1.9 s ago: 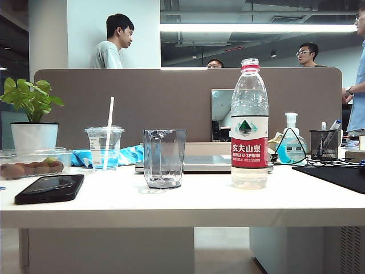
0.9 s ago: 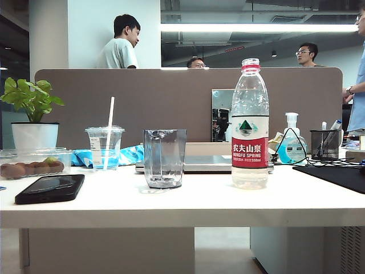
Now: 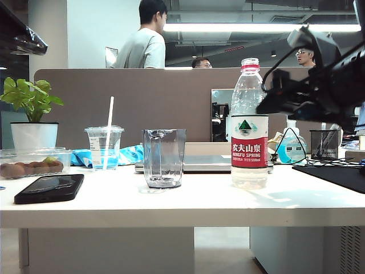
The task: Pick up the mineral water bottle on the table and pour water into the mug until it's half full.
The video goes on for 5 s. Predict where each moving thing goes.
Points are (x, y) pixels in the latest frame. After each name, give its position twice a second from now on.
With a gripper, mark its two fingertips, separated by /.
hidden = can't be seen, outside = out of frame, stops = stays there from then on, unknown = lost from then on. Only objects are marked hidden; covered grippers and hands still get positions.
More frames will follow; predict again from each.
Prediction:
clear water bottle with red label: (249, 126) (249, 126) (249, 124) (246, 112) (237, 105) (234, 104) (241, 107) (243, 103) (244, 97) stops
robot's left gripper: (43, 48)/(43, 48) (42, 52)/(42, 52) (40, 59)/(40, 59) stops
robot's right gripper: (263, 110)/(289, 114) (243, 133)/(277, 138) (227, 138)/(258, 142) (231, 137)/(248, 136) (224, 119)/(232, 104) (240, 125)/(243, 107) (252, 124)/(250, 105) (257, 123)/(253, 104) (254, 110)/(251, 90) stops

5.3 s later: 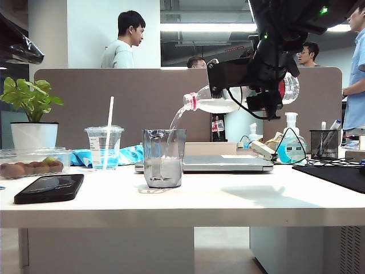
clear water bottle with red label: (243, 95) (238, 94) (237, 100) (240, 120) (238, 126) stops
robot's left gripper: (39, 58)/(39, 58) (39, 58)/(39, 58) (39, 58)/(39, 58) (39, 58)/(39, 58) (39, 58)/(39, 58) (35, 56)/(35, 56) outside outside stops
robot's right gripper: (253, 108)/(249, 89) (246, 108)/(243, 88) (234, 120)/(244, 104) (227, 137)/(246, 136) (213, 140)/(243, 144) (224, 133)/(258, 133) (289, 97)/(290, 97) (311, 72)/(312, 72) (313, 75)/(313, 75) outside outside

